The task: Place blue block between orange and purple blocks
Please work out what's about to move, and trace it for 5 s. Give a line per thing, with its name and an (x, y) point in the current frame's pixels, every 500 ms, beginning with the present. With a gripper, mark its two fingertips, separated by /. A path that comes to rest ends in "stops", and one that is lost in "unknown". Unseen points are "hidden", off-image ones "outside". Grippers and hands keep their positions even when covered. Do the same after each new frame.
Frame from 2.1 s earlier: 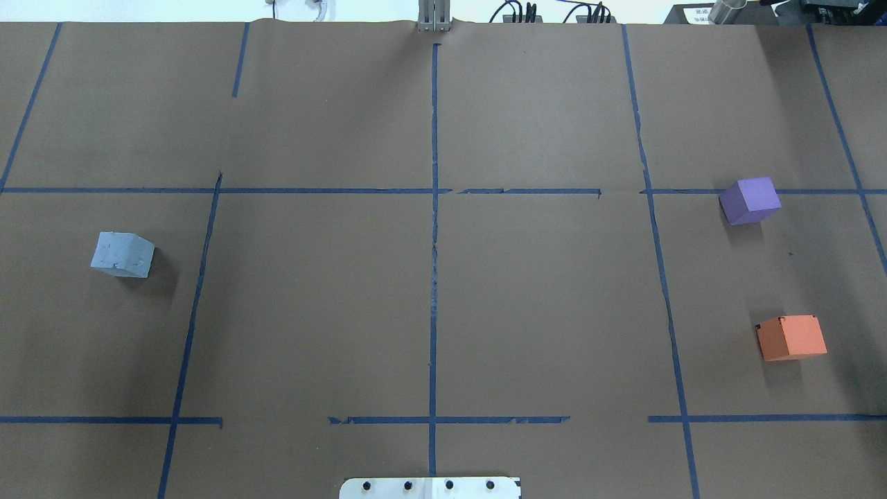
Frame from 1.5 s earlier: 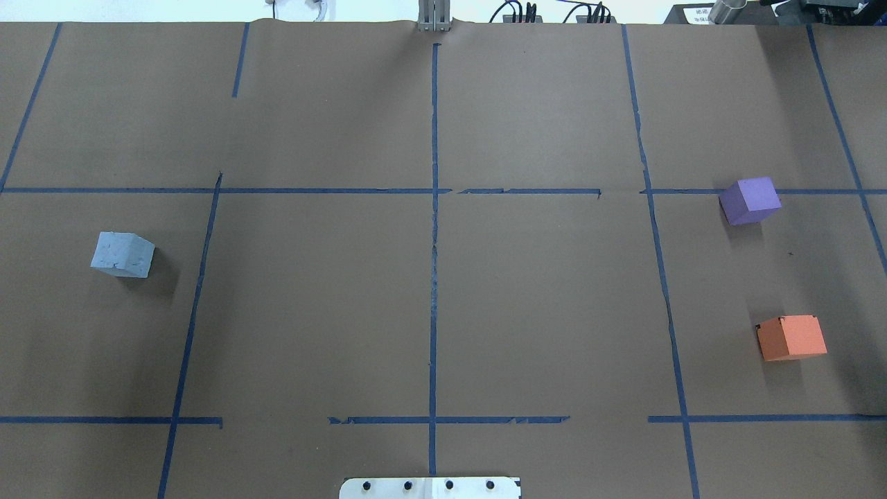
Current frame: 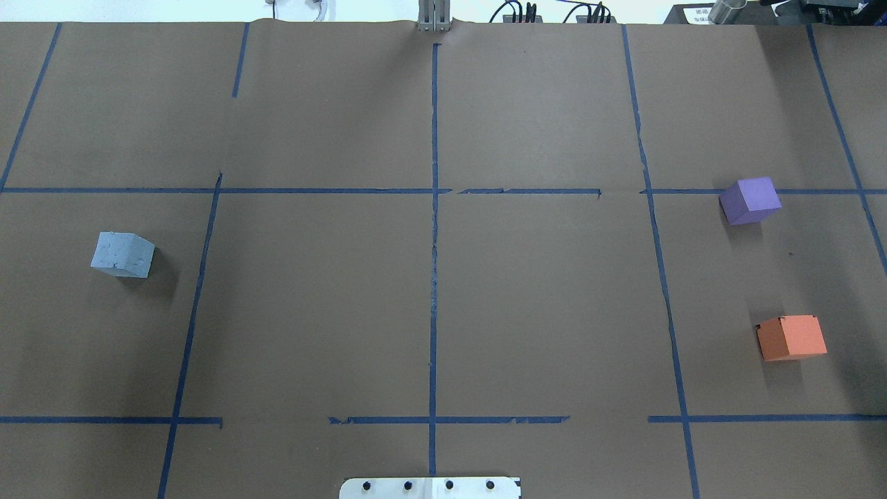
light blue block: (123, 255) (123, 255) (123, 255) (123, 255) (123, 255) (127, 254) (148, 248) (266, 243) (377, 261) (434, 263) (442, 254)
robot's left gripper: outside outside outside (2, 216)/(56, 214) (85, 241)/(138, 241) (103, 257)/(155, 260) (132, 254)/(163, 256) (269, 247)/(300, 249) (380, 267)/(408, 268) (419, 267)/(447, 268) (422, 254)/(464, 256)
robot's right gripper: outside outside outside outside outside outside outside (870, 223)/outside (790, 230)/(838, 234) (711, 226)/(759, 234) (613, 228)/(662, 238)

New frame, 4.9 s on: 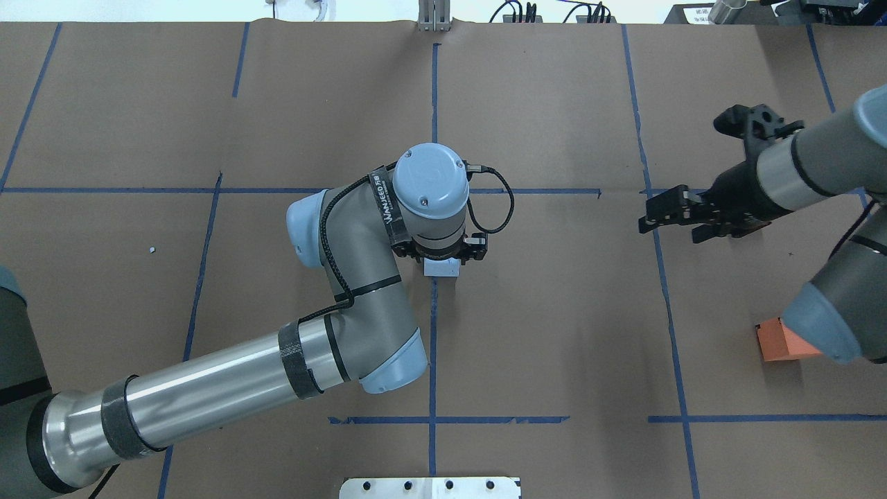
light blue block: (442, 254) (442, 254) (442, 254) (442, 254) (442, 254) (444, 251) (511, 234) (677, 213) (817, 228) (797, 243) (780, 262)
robot's left gripper: (423, 257)/(461, 258) (379, 233)/(433, 234) (275, 233)/(332, 235) (246, 240)/(303, 242) (244, 241)/(302, 243) (243, 241)/(301, 243) (183, 233)/(241, 241) (43, 204)/(101, 222) outside outside outside
robot's right gripper: (636, 227)/(685, 236) (514, 235)/(564, 248) (429, 226)/(480, 241) (400, 221)/(452, 231) (413, 243)/(464, 245) (417, 256)/(463, 256) (469, 228)/(500, 230) (635, 209)/(668, 208) (807, 230)/(839, 227) (780, 245)/(809, 243) (761, 264)/(789, 262)

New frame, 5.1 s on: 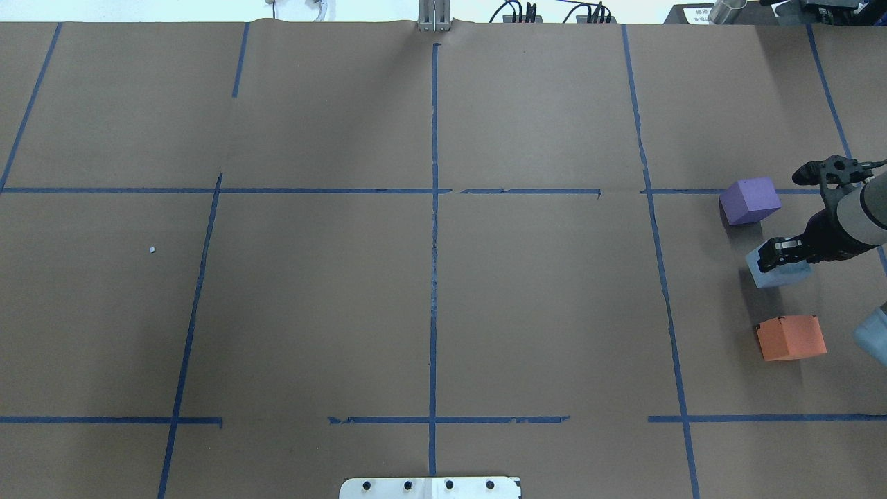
robot's right gripper: (760, 266)/(788, 264) (752, 275)/(780, 273) (739, 269)/(784, 264) (755, 246)/(805, 242) (829, 196)/(883, 195) outside outside outside outside outside outside

